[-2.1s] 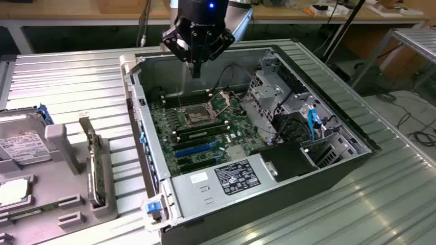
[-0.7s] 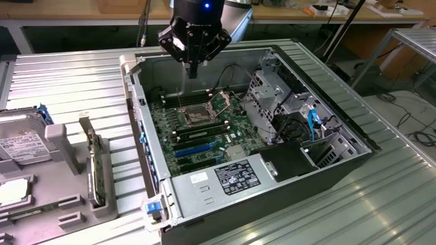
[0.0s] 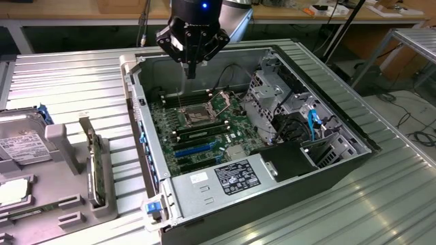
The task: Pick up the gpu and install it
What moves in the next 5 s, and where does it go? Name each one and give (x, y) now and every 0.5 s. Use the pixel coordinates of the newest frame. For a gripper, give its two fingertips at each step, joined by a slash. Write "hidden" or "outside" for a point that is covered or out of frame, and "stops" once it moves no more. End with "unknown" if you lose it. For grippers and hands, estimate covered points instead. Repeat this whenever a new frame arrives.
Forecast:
gripper: (190, 75)/(189, 75) (188, 75)/(188, 75) (187, 75)/(187, 75) (185, 75)/(185, 76) (183, 76)/(183, 76) (179, 76)/(179, 76) (177, 76)/(177, 76) (173, 77)/(173, 77) (170, 77)/(170, 77) (167, 78)/(166, 78) (163, 78)/(163, 78)

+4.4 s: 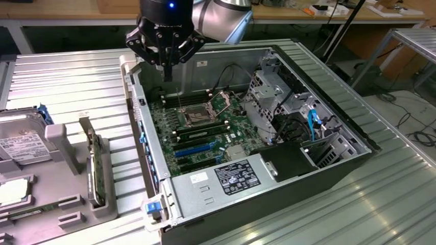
gripper: (167, 78)/(167, 78) (164, 78)/(163, 78) (160, 78)/(160, 78) (158, 79)/(158, 79) (155, 79)/(155, 79) (151, 80)/(150, 80) (147, 80)/(147, 80) (147, 80)/(146, 80) (147, 80)/(146, 80) (145, 80)/(145, 80) (142, 81)/(142, 81)

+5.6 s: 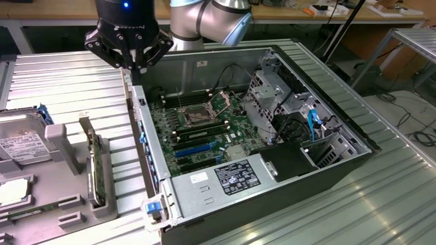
gripper: (137, 81)/(137, 81) (134, 82)/(133, 82) (130, 82)/(130, 82) (127, 82)/(126, 82) (123, 83)/(122, 83) (119, 83)/(118, 83) (115, 84)/(115, 84) (111, 84)/(110, 84) (107, 85)/(107, 85) (102, 85)/(102, 85) (97, 86)/(96, 86)

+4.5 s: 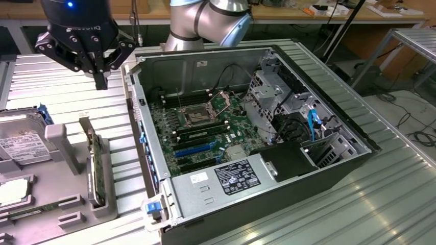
gripper: (102, 85)/(102, 85) (97, 86)/(96, 86) (92, 87)/(91, 87) (88, 87)/(87, 87) (83, 88)/(82, 88) (78, 88)/(78, 88) (73, 89)/(73, 89) stops

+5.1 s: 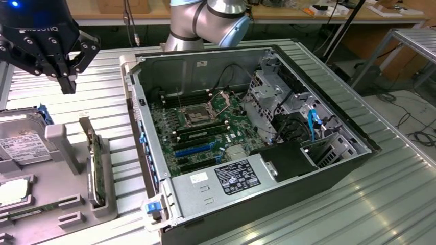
gripper: (70, 89)/(69, 89) (70, 89)/(69, 89) (70, 89)/(69, 89) (69, 89)/(69, 89) (70, 89)/(69, 89) (70, 89)/(69, 89) (74, 89)/(65, 90) (80, 88)/(58, 90) stops

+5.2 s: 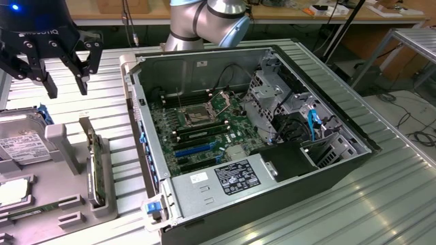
gripper: (83, 90)/(55, 93) (83, 91)/(55, 94) (83, 92)/(55, 94) (83, 92)/(55, 95) (83, 93)/(55, 96) (83, 95)/(55, 98) (83, 96)/(55, 99) (83, 97)/(55, 101) (83, 99)/(55, 102) (84, 101)/(55, 104) (84, 103)/(55, 106)

